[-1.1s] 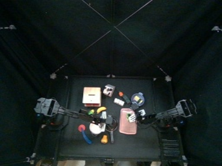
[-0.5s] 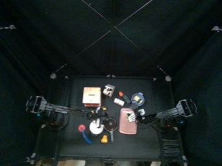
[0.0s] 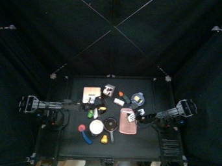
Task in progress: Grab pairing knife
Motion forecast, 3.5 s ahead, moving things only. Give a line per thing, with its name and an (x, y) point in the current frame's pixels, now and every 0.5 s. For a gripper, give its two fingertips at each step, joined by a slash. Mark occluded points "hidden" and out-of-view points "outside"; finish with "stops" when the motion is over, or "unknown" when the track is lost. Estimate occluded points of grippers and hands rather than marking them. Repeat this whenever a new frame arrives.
left gripper: (94, 99)/(96, 118) (94, 97)/(100, 114) (95, 94)/(104, 110) (96, 91)/(108, 105) (98, 92)/(110, 104) stops

